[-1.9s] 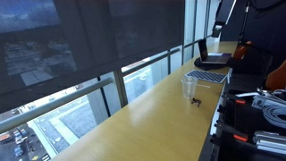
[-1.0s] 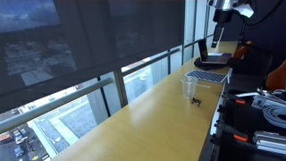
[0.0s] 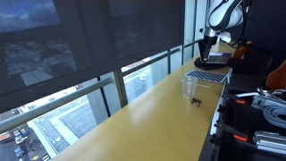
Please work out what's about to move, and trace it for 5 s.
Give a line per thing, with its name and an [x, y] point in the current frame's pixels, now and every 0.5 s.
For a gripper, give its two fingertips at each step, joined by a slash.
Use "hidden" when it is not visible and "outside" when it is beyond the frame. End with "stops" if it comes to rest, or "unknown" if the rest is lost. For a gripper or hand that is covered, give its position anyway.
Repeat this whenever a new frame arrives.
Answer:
clear plastic straw: [196, 85] [196, 85] [196, 85] [196, 85] [196, 84] [196, 84] [196, 84] [195, 81] [194, 78] [193, 75] [192, 71]
gripper: [206, 58]/[205, 63] [203, 66]/[202, 71] [201, 69]/[200, 75] [201, 72]/[200, 77] [200, 78]/[199, 84] [200, 82]/[197, 87] [197, 83]/[196, 85] [197, 84]/[197, 84] [196, 84]/[196, 84] [193, 77]/[193, 77] [191, 71]/[191, 71]

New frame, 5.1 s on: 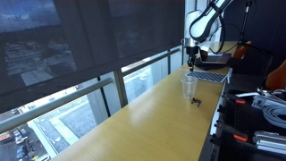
clear plastic straw: [192, 71] [203, 67] [215, 63] [217, 67] [211, 71] [208, 73] [208, 73] [209, 72] [208, 72] [207, 73] [205, 73]
gripper: [192, 71]/[192, 71] [202, 68]/[202, 68] [215, 61]/[215, 61] [218, 67]/[218, 67] [210, 72]/[210, 72] [207, 75]/[207, 75] [209, 74]/[209, 74] [209, 71]/[209, 71] [209, 73]/[209, 73] [208, 74]/[208, 74] [206, 73]/[206, 73]

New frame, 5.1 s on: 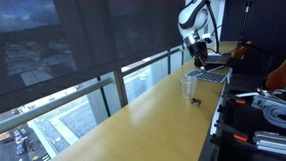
clear plastic straw: [205, 72] [205, 71] [204, 68] [203, 70] [202, 72] [201, 72] [200, 68] [201, 67] [200, 69] [198, 72] [197, 69]
gripper: [206, 73]/[206, 73] [206, 72]/[206, 72] [205, 70]/[205, 70] [206, 73]/[206, 73] [204, 73]/[204, 73] [202, 73]/[202, 73] [200, 70]/[200, 70] [201, 67]/[201, 67] [201, 70]/[201, 70] [199, 73]/[199, 73] [197, 70]/[197, 70]

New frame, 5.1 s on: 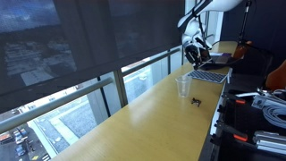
clear plastic straw: [197, 68] [197, 68] [197, 68] [197, 69] [196, 70] [192, 73] stops
gripper: [197, 70]/[197, 69] [198, 69]/[198, 69] [198, 69]/[198, 69] [198, 70]/[197, 70] [197, 71]/[197, 71] [198, 72]/[193, 68] [199, 71]/[189, 64] [197, 73]/[188, 65] [196, 74]/[186, 67] [200, 73]/[191, 67] [207, 63]/[201, 58]

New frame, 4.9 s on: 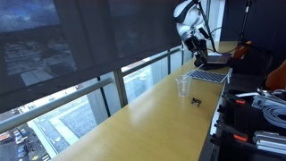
gripper: [206, 64]/[200, 59] [208, 52]/[207, 47] [201, 49]/[205, 44] [198, 57]/[208, 53] [198, 59]/[212, 56] [189, 64]/[204, 65] [189, 61]/[204, 65] [192, 56]/[207, 60] [193, 57]/[208, 61] [193, 59]/[208, 63] [188, 60]/[203, 64]

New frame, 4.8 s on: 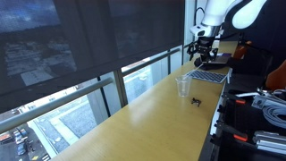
gripper: [191, 60]/[206, 65] [184, 58]/[198, 63] [181, 54]/[195, 59] [185, 58]/[199, 62] [187, 61]/[202, 65] [188, 62]/[202, 66] [186, 61]/[200, 65] [183, 58]/[197, 63] [185, 59]/[199, 64] [186, 59]/[201, 64] [190, 61]/[206, 65]

